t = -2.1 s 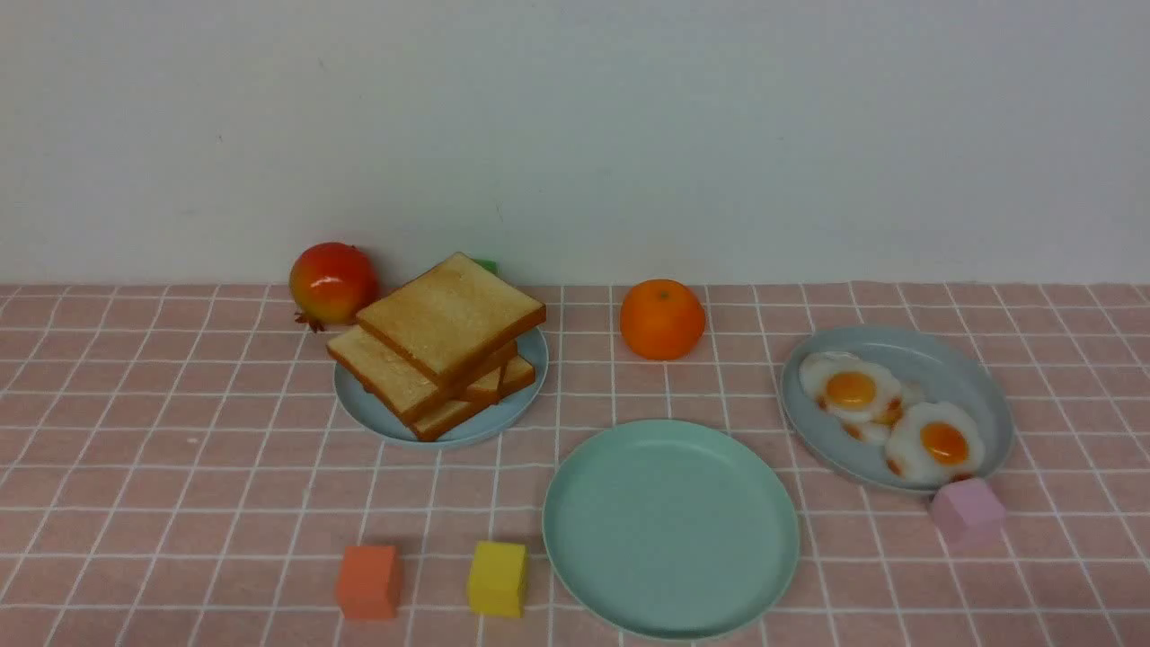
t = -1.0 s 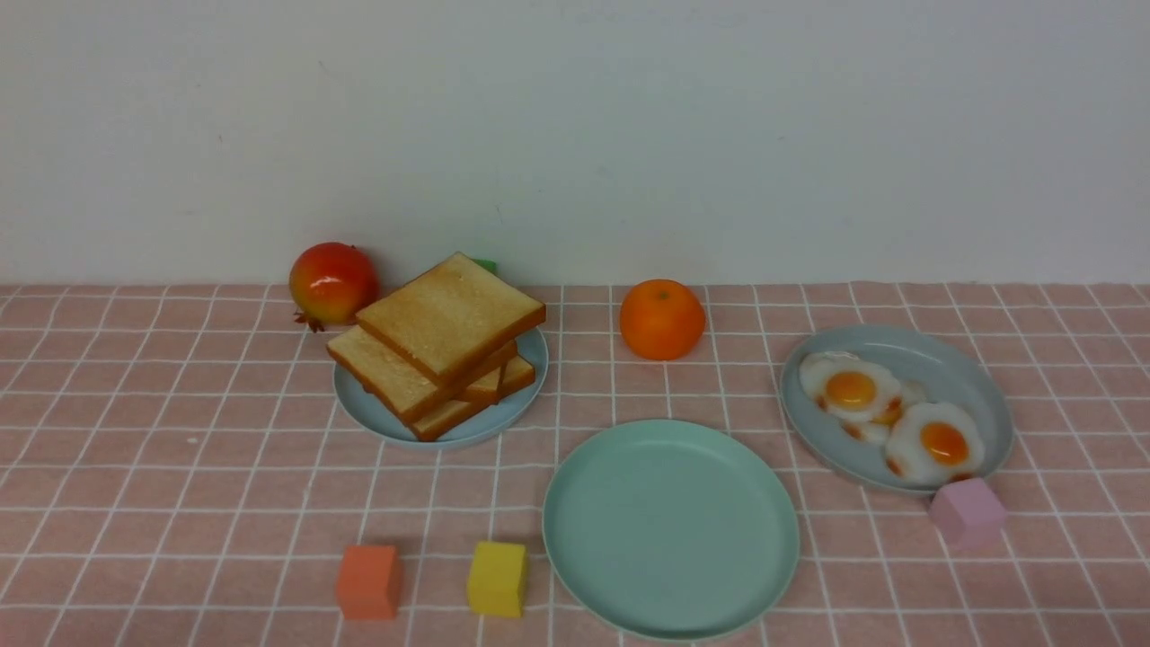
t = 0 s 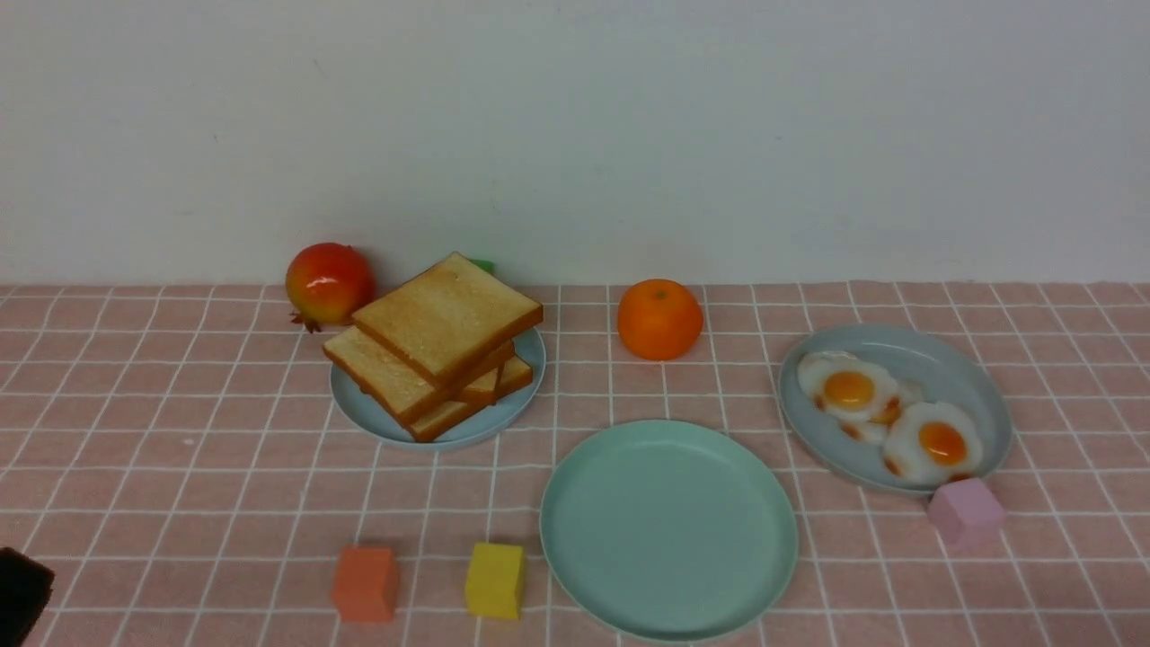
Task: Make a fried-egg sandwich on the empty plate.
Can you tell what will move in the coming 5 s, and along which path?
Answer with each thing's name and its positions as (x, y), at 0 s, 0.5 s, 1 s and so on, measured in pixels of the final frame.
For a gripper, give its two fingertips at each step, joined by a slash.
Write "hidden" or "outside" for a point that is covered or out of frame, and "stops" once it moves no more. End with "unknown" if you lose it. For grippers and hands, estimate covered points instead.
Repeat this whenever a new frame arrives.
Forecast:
toast slice: (451, 316) (451, 316) (451, 316) (451, 316) (451, 316) (451, 316) (451, 316) (451, 315) (451, 315) (444, 306) (437, 289)
robot's left gripper: (8, 584)/(6, 566) (178, 469)/(180, 468) (480, 363)/(482, 364) (534, 305)/(558, 322) (421, 337)/(463, 359) (448, 350)/(478, 369) (425, 348)/(462, 371) (428, 352)/(470, 375) (428, 354)/(472, 378) (442, 362)/(458, 370) (439, 318)/(451, 324)

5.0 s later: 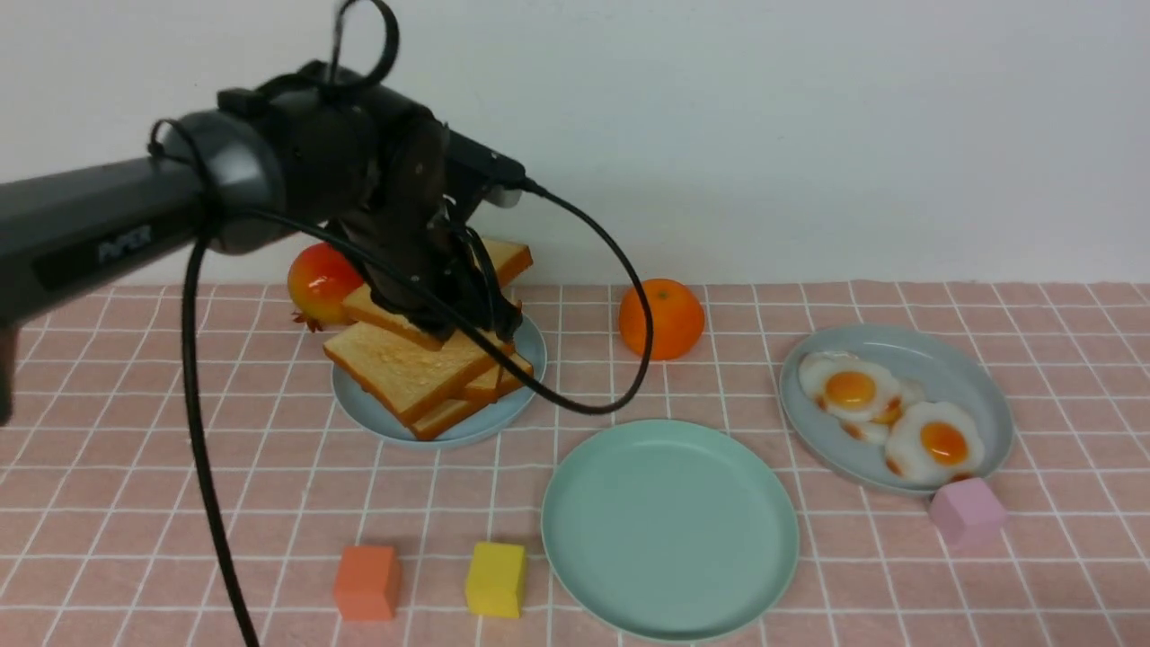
toast slice: (437, 289) (424, 273) (645, 451) (668, 473) (672, 504) (670, 521) (666, 530) stops
robot's left gripper: (439, 318)/(451, 324) (437, 318)/(449, 323) (613, 511)/(623, 522) (649, 544)/(659, 554) (662, 571)/(671, 581) (658, 591)/(666, 599) (654, 570)/(692, 609) (712, 410)/(718, 414) (489, 479)/(491, 480) (213, 614)/(215, 617) outside
robot's right gripper: outside outside outside outside outside outside outside outside (1123, 510)/(1140, 506) (934, 421)/(950, 420) (866, 349)/(915, 364)

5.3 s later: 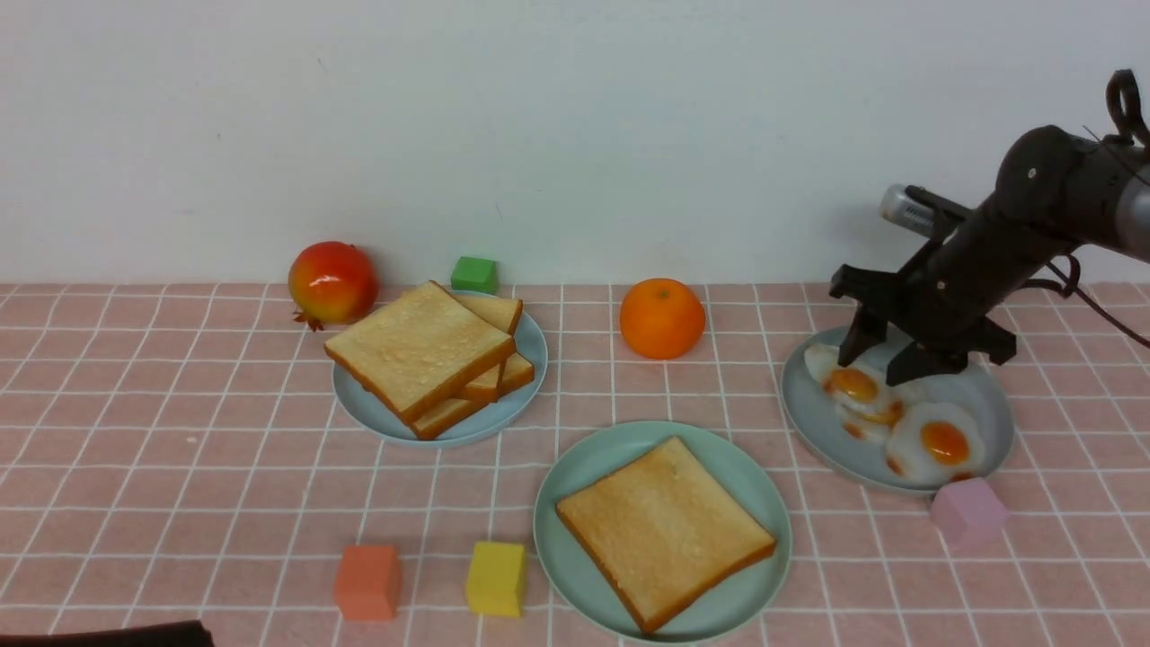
fried egg: (852, 381) (850, 384) (850, 385) (865, 372) (883, 355) (902, 339) (924, 375) (862, 417) (778, 457) (694, 497) (670, 516)
robot's right gripper: (842, 357)/(887, 374) (855, 365)/(906, 379) (838, 349)/(893, 367) (837, 362)/(881, 374) (873, 340)/(882, 342) (904, 307)/(912, 308) (960, 316)/(968, 317) (788, 382)/(796, 383) (665, 469)/(672, 470) (677, 467)/(683, 469) (679, 471)/(685, 473)

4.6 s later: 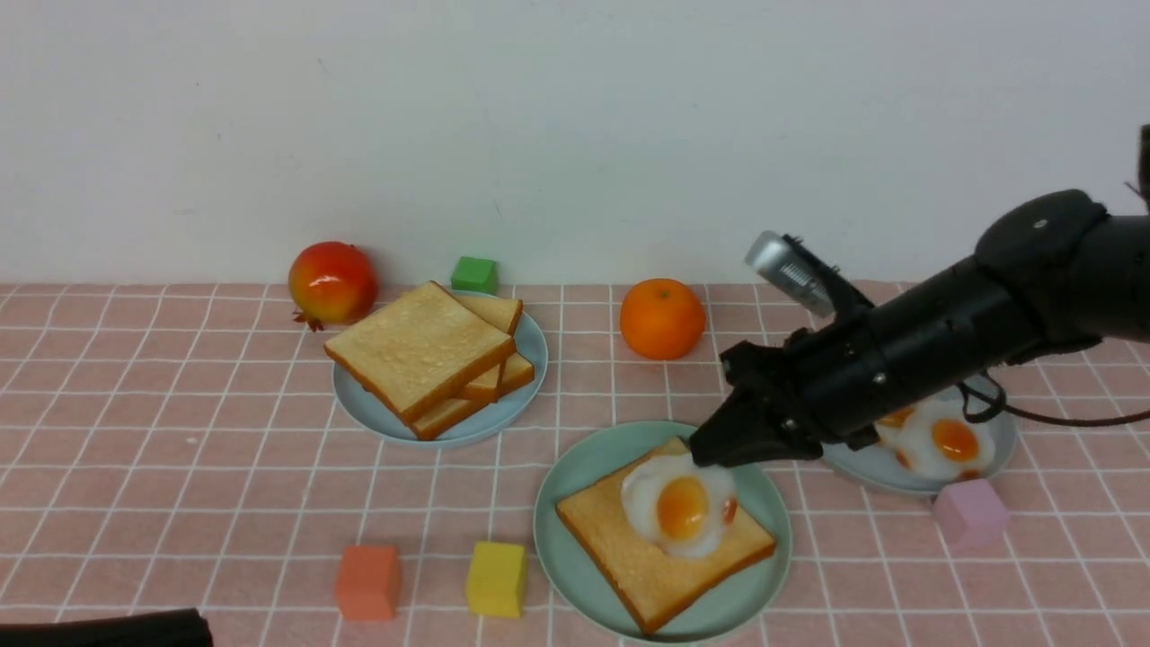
fried egg: (677, 505) (668, 519) (671, 530) stops
toast slice: (419, 349) (419, 349) (419, 349) (419, 349) (419, 349) (419, 349) (419, 349) (419, 349) (422, 334) (413, 320) (417, 307)
robot's left gripper: (187, 645)/outside (187, 645)/outside (187, 642)/outside (187, 641)/(189, 645) (325, 549)/(328, 551) (349, 367)/(351, 367) (398, 384)/(434, 414) (402, 368)/(440, 404) (406, 374)/(441, 410) (400, 356)/(426, 383) (410, 359)/(417, 366)
robot's right gripper: (693, 455)/(699, 457) (679, 474)/(685, 476) (680, 475)/(698, 482) (743, 445)/(787, 448) (941, 457)/(942, 457) (1119, 502)/(1120, 501) (1119, 524)/(1121, 523) (1113, 546)/(1115, 544) stops

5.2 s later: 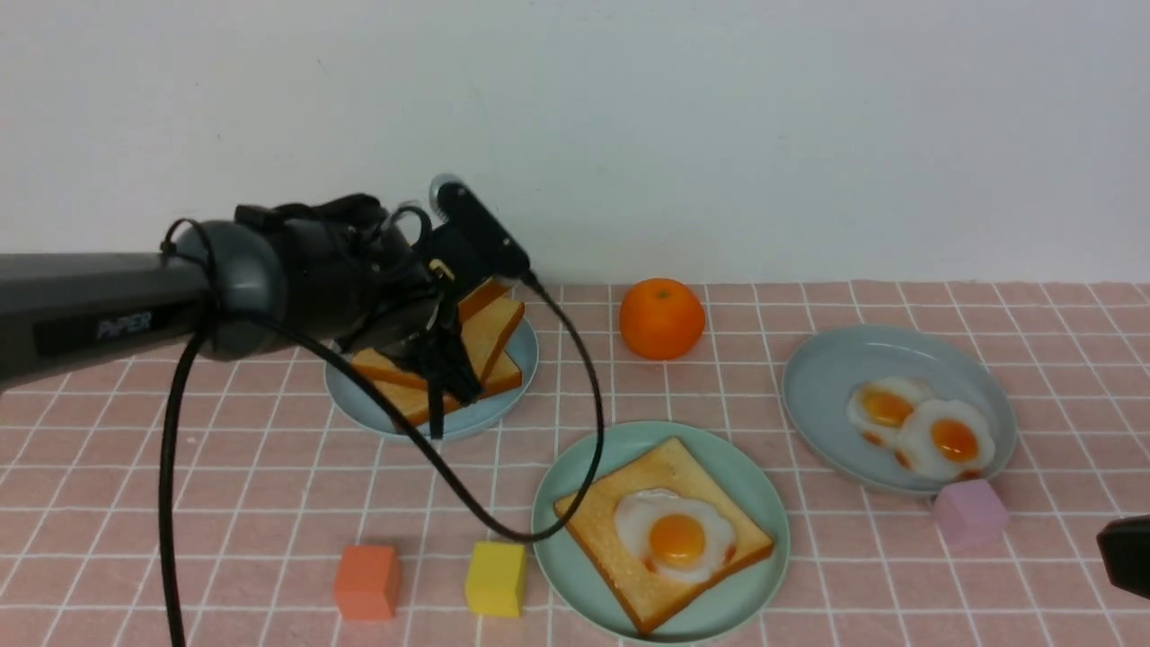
toast slice: (419, 302) (538, 359) (681, 479) (669, 492) (667, 503) (670, 510) (668, 512) (667, 518) stops
robot's left gripper: (426, 325)/(434, 333) (456, 301)/(466, 309) (688, 535)/(696, 548) (680, 519)/(688, 531) (662, 556)/(669, 569) (662, 548)/(669, 560) (665, 558)/(671, 570) (662, 574)/(668, 586) (660, 566)/(673, 595) (662, 554)/(683, 595) (660, 556)/(690, 610)
robot's right gripper: (1111, 555)/(1113, 553) outside outside outside outside stops

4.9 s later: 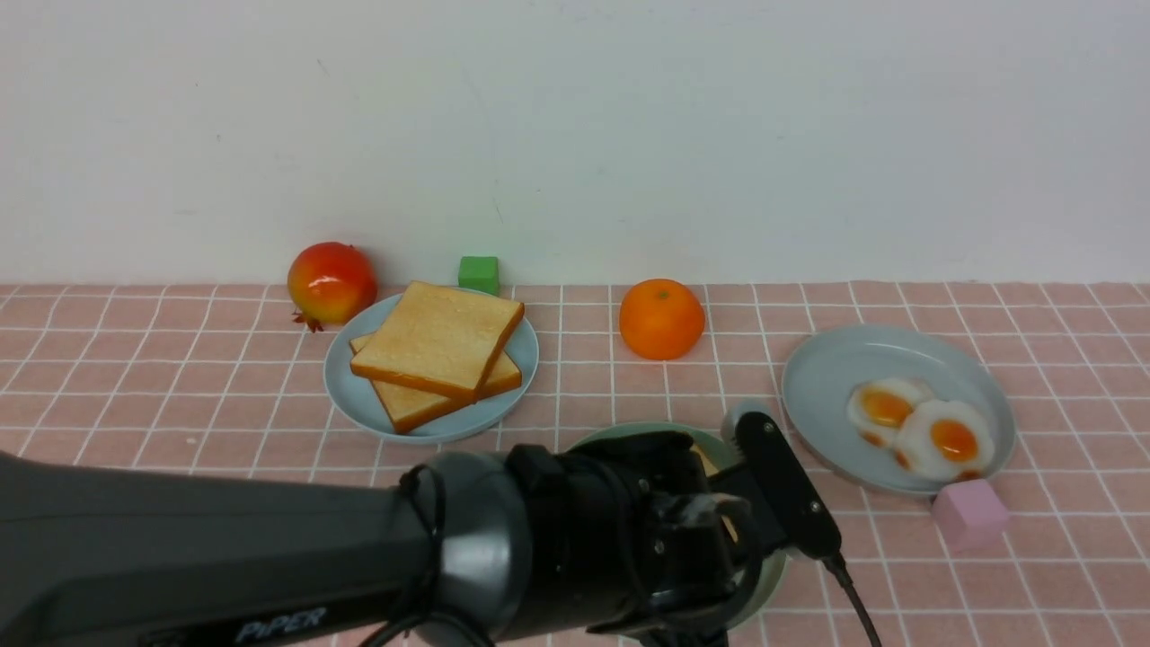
robot's left gripper: (663, 560)/(688, 605) (655, 541)/(700, 619) (724, 398)/(726, 400) (503, 614)/(505, 617) outside stops

